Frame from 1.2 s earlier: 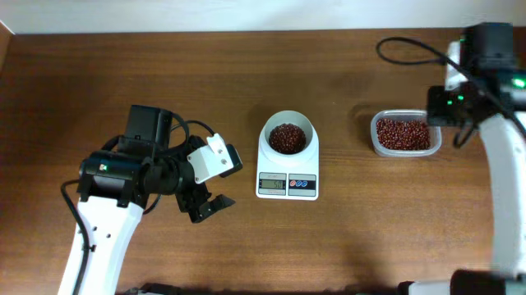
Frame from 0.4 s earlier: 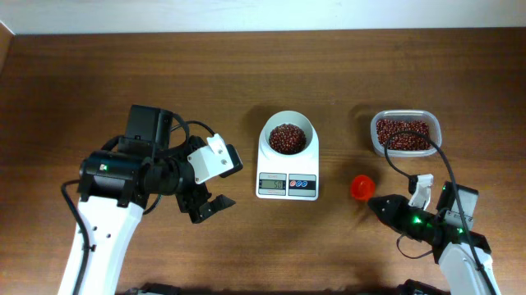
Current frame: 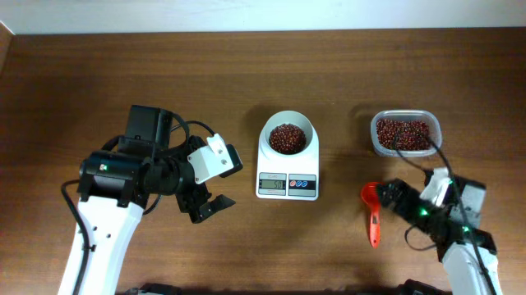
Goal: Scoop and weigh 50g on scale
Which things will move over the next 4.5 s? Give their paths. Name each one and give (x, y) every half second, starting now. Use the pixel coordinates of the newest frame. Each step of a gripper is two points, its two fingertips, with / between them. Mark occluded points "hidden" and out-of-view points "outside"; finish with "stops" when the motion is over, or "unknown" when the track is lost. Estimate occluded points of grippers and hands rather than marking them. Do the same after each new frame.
robot's left gripper: (219, 159)/(236, 201) (219, 159)/(236, 200) (219, 159)/(236, 201) (219, 159)/(236, 201) (219, 159)/(236, 201) (221, 149)/(240, 191) (161, 172)/(205, 181) (150, 176)/(195, 182) stops
robot's right gripper: (378, 190)/(402, 207) (363, 192)/(390, 193) (366, 187)/(407, 176) (369, 181)/(412, 175) (380, 178)/(424, 176) stops

